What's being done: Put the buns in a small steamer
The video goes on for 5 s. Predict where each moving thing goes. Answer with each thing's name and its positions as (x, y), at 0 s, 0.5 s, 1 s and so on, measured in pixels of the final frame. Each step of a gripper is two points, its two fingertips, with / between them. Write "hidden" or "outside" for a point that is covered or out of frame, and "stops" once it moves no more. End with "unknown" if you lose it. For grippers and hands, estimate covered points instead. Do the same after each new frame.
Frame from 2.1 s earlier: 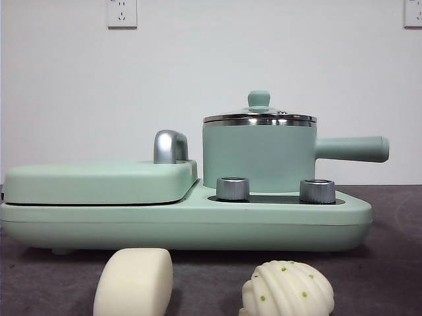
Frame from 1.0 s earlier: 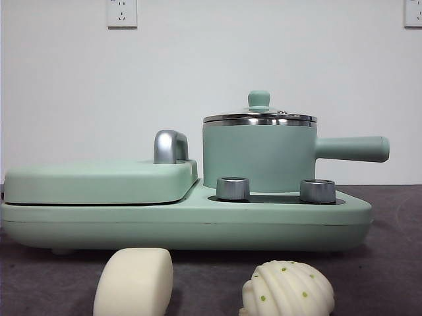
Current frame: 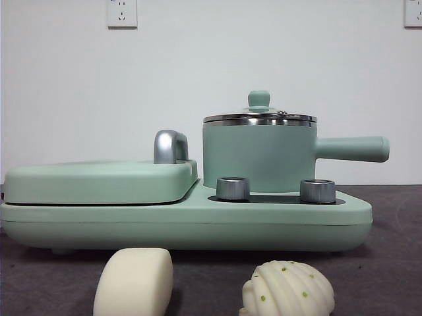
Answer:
glass lid with green knob: (260, 112) (260, 112) (260, 112) (260, 112) (260, 112) (260, 112) (260, 112) (260, 112) (259, 110) (236, 97) (172, 80)
left gripper: outside outside outside (146, 28)/(168, 1) (199, 55)/(235, 20) (242, 81)/(284, 65) (243, 106)/(280, 96) (245, 108)/(274, 101) (247, 106)/(272, 103) (226, 88)/(248, 86) (164, 69)/(184, 68)

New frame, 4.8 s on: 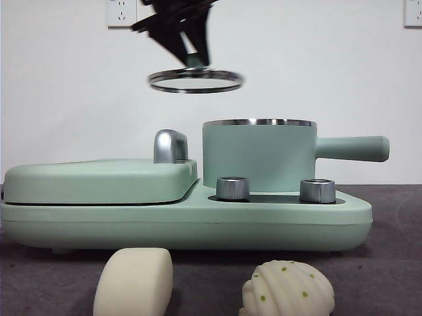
glass lid with green knob: (196, 78) (130, 84) (100, 87) (99, 87) (96, 87) (94, 87) (94, 87) (94, 87) (94, 87) (95, 97) (98, 98)
plain white steamed bun: (134, 284) (134, 284) (135, 284) (121, 230) (152, 125) (236, 116) hidden hidden hidden hidden hidden
left gripper: (188, 66)/(208, 65) (123, 74)/(143, 74) (94, 78)/(114, 78) (93, 78)/(113, 79) (89, 78)/(108, 79) (87, 78)/(106, 78) (88, 78)/(107, 78) (88, 78)/(107, 78) (88, 78)/(107, 78) (89, 88)/(108, 88) (92, 89)/(111, 89)
right gripper: outside (96, 190)/(198, 211) (97, 241)/(191, 251) (94, 223)/(160, 228) (137, 116)/(177, 127) (227, 113)/(250, 118) (226, 134)/(254, 139) (217, 129)/(265, 139) (228, 26)/(275, 35) (250, 95)/(318, 102) (250, 235)/(328, 218)

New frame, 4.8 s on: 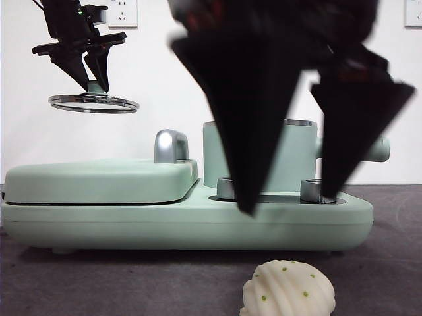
glass lid with green knob: (94, 101) (104, 93) (111, 86) (111, 87) (111, 87) (111, 87) (111, 87) (123, 87) (182, 80) (241, 71) (252, 75)
twisted bun with green specks: (288, 292) (288, 292) (288, 272) (286, 170) (275, 69) hidden hidden hidden hidden hidden hidden
left gripper: (88, 92)/(107, 92) (98, 84)/(117, 84) (105, 77)/(125, 77) (105, 77)/(125, 78) (105, 77)/(125, 78) (106, 77)/(125, 77) (106, 77)/(125, 77) (117, 78)/(136, 77) (172, 67)/(195, 66) (229, 56)/(254, 55) (240, 61)/(266, 59)
right gripper: (248, 214)/(328, 197) (252, 271)/(328, 252) (259, 295)/(326, 272) (269, 185)/(312, 157) (261, 93)/(289, 83) (258, 143)/(292, 138) (247, 136)/(296, 133) (266, 27)/(313, 38) outside outside outside

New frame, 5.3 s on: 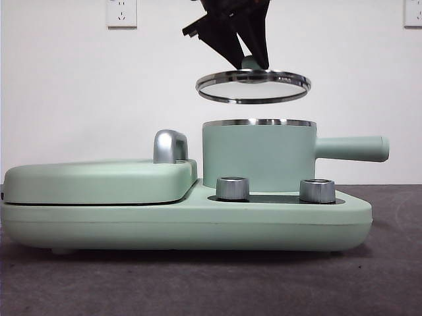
glass lid with green knob: (253, 84) (259, 107) (261, 110) stops
left gripper: (241, 71)/(267, 68) (248, 100)/(272, 98) (250, 105)/(274, 104) (249, 108)/(287, 101) outside outside outside outside outside outside outside

